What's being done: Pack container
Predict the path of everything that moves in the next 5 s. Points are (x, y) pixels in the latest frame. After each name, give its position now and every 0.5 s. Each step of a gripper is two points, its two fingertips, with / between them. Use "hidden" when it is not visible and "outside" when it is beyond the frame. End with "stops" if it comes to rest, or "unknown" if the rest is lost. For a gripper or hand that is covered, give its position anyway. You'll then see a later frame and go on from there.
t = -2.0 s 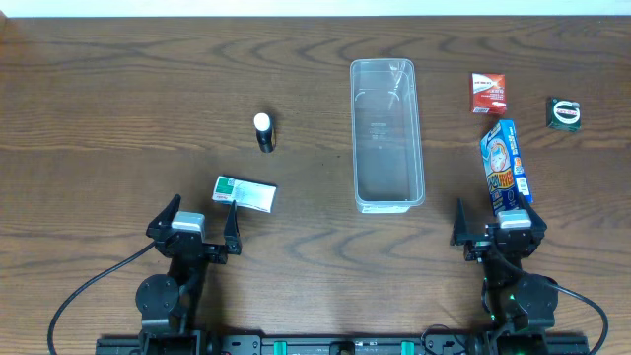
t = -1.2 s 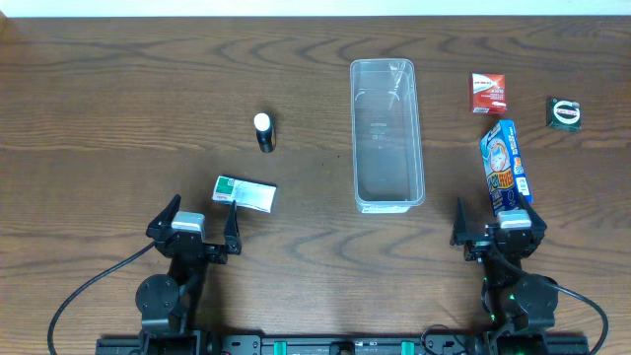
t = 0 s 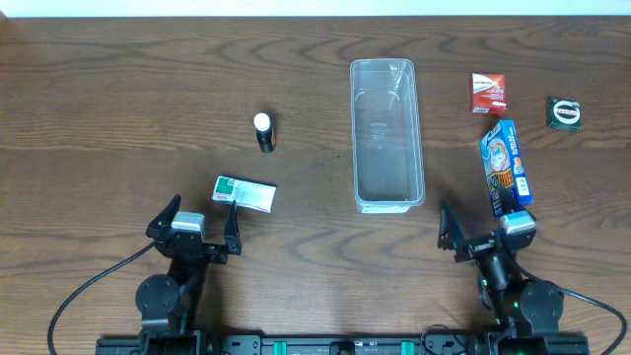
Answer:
robot's right gripper: (444, 199)/(497, 187) (447, 198)/(508, 171) (528, 117)/(592, 118) (516, 117)/(573, 120) (502, 141)/(552, 145) (491, 157)/(536, 162) (497, 161)/(528, 164) (502, 161)/(523, 163) (502, 160)/(514, 161) (501, 159)/(508, 160) (501, 161)/(506, 162)

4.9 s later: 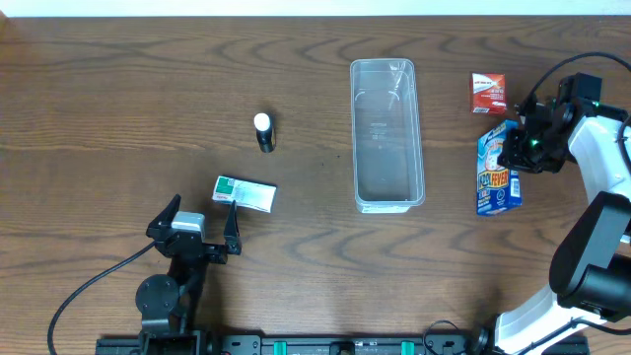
blue KoolFever box: (499, 168) (503, 141) (471, 109) (429, 93) (397, 90) (382, 94) (378, 103) (374, 113) stops
robot's right gripper: (501, 161)/(506, 162) (504, 138)/(509, 139) (480, 105)/(487, 105) (412, 73)/(419, 73) (390, 85)/(397, 85) (384, 82)/(391, 84) (383, 81)/(391, 83) (369, 75)/(400, 82) (378, 78)/(382, 79) (364, 89)/(364, 89) (368, 109)/(368, 109)

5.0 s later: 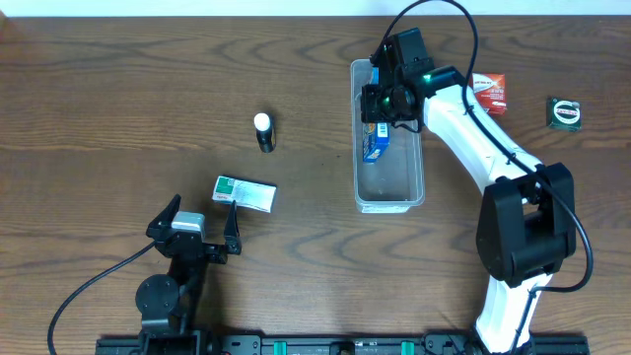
blue KoolFever box: (376, 115) (389, 120) (389, 120) (389, 120) (389, 120) (387, 121) (384, 123) stops
robot's right gripper: (368, 109)/(368, 109) (387, 115)/(387, 115) (404, 94)/(404, 94) (406, 94)/(406, 94) (405, 100)/(405, 100) (402, 115)/(402, 115) (405, 116)/(405, 116) (406, 103)/(406, 103) (473, 51)/(529, 56) (488, 46)/(539, 55) (479, 71)/(523, 79)

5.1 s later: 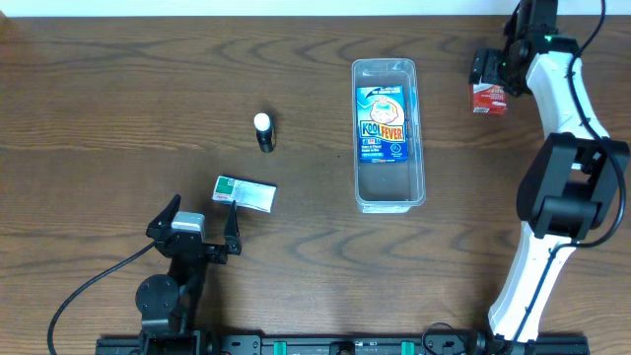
small red box: (488, 94) (488, 94) (488, 94) (488, 94) (488, 94) (489, 94) (490, 94) (492, 95) (490, 94) (457, 73) (389, 89)
robot's right gripper: (476, 75)/(520, 83) (473, 84)/(513, 91) (473, 86)/(512, 92) (473, 89)/(512, 95) (474, 90)/(513, 96) (473, 94)/(510, 100) (476, 94)/(506, 99) (478, 95)/(504, 99) (479, 93)/(507, 98) (429, 75)/(460, 78) (369, 92)/(399, 91)

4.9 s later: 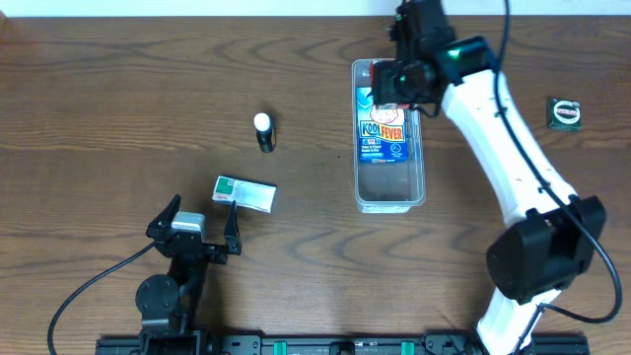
small red box: (390, 85) (383, 105) (380, 114) stops
robot's right gripper: (373, 89)/(404, 89) (367, 107)/(396, 107) (362, 113)/(394, 114) (360, 112)/(395, 113) (398, 73)/(446, 75) (535, 77)/(592, 84) (549, 91)/(601, 93) (543, 109)/(590, 112) (542, 110)/(587, 112) (541, 114)/(584, 117) (550, 116)/(580, 120)

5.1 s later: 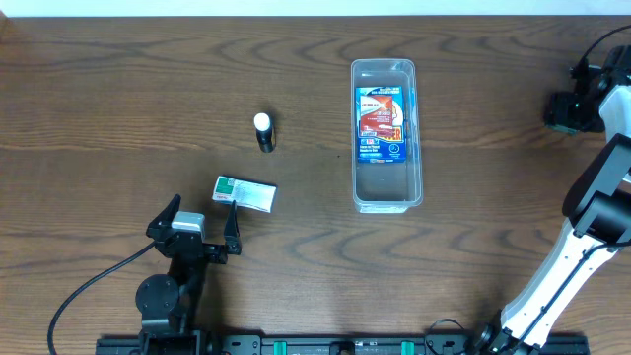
small dark green box: (564, 115) (557, 108) (514, 74) (401, 82) (378, 106) stops
robot's left gripper: (180, 197)/(232, 203) (180, 197)/(232, 203) (180, 197)/(232, 203) (180, 197)/(232, 203) (180, 197)/(232, 203) (180, 197)/(232, 203) (180, 197)/(232, 203) (180, 197)/(232, 203) (180, 197)/(232, 203) (180, 197)/(232, 203) (213, 199)/(259, 216)
robot's right gripper: (551, 116)/(581, 120) (550, 104)/(577, 112) (489, 66)/(518, 73) (374, 80)/(407, 78) (366, 87)/(400, 85) (390, 78)/(440, 79) (514, 100)/(571, 117) (518, 109)/(575, 129) stops

